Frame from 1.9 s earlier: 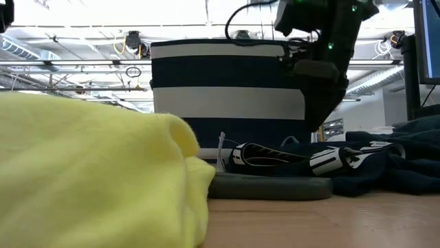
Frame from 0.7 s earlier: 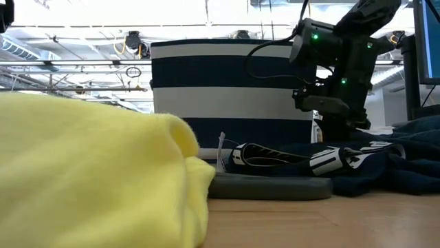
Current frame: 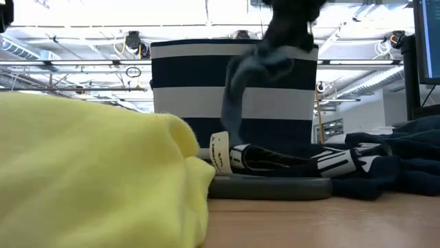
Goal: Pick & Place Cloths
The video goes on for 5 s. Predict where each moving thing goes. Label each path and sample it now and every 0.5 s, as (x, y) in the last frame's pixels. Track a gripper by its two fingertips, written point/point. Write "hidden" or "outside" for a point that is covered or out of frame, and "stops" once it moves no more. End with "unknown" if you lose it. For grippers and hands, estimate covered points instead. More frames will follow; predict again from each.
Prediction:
grey-blue sock: (249, 80) (188, 17) (174, 14) (159, 11) (172, 13) (176, 16) (169, 17) (147, 15) (112, 11) (77, 7) hidden
robot's right gripper: (256, 52)/(256, 52) outside outside outside outside outside outside outside outside outside outside

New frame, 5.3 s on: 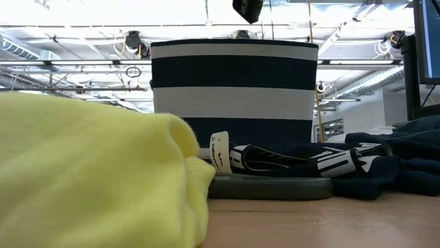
navy underwear with lettered waistband: (335, 169) (335, 169) (335, 169) (335, 169) (335, 169) (335, 169) (334, 169) (333, 168) (332, 167) (316, 147) (289, 85)
robot's right gripper: outside outside outside (268, 20)/(265, 40) (298, 73)/(296, 83) (305, 120)/(303, 129) (302, 155)/(305, 160) (308, 168)/(313, 172) (306, 168)/(306, 168) (288, 114)/(289, 114) (268, 7)/(268, 7)

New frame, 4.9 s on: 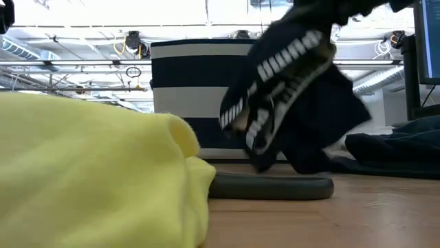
navy underwear with lettered waistband: (294, 99) (269, 33) (269, 22) (252, 1) (237, 0) (222, 0) (220, 10) (213, 17) (155, 1) (134, 14) (121, 35)
robot's left gripper: outside outside outside outside outside outside outside outside outside outside (141, 21)/(142, 20)
robot's right gripper: (271, 28)/(271, 28) outside outside outside outside outside outside outside outside outside outside

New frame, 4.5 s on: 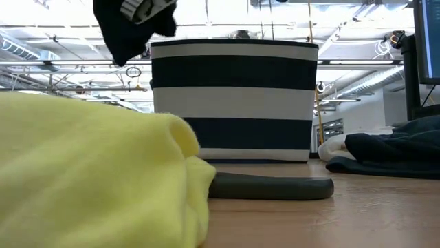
navy underwear with lettered waistband: (134, 14) (121, 35) (107, 57) (108, 87) (100, 107) (100, 107) hidden hidden hidden hidden hidden
robot's left gripper: outside (141, 21)/(142, 20) (124, 58)/(125, 58) (124, 91)/(125, 91) (113, 113)/(115, 113) (112, 114)/(116, 113) (107, 109)/(122, 107) (128, 60)/(136, 52) (146, 17)/(146, 16) outside outside
robot's right gripper: outside outside outside outside outside outside outside outside outside (387, 49)/(387, 49) (408, 70)/(402, 74)

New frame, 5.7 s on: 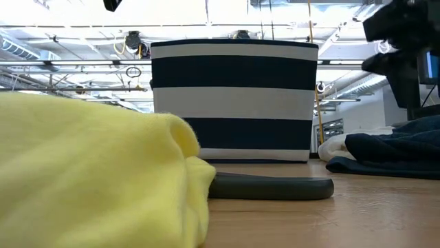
dark teal drawstring shorts: (402, 150) (402, 152) (403, 152) (363, 101) (323, 50) (273, 10) (241, 0) (224, 0) (209, 0) (215, 0) (214, 0)
robot's right gripper: outside/(401, 107) outside/(415, 150) outside/(430, 172) outside (339, 45)/(338, 46) outside outside outside outside outside outside

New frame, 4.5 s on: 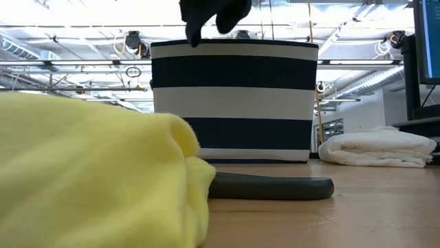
dark teal drawstring shorts: (215, 0) (214, 0) (175, 0) (132, 8) (112, 37) (103, 68) (105, 101) (102, 109) hidden hidden hidden
robot's left gripper: outside outside outside outside (132, 19)/(133, 18) (126, 58)/(128, 57) (122, 99)/(123, 99) (119, 108)/(121, 108) (109, 110)/(125, 108) (111, 89)/(130, 81) (124, 90)/(131, 86)

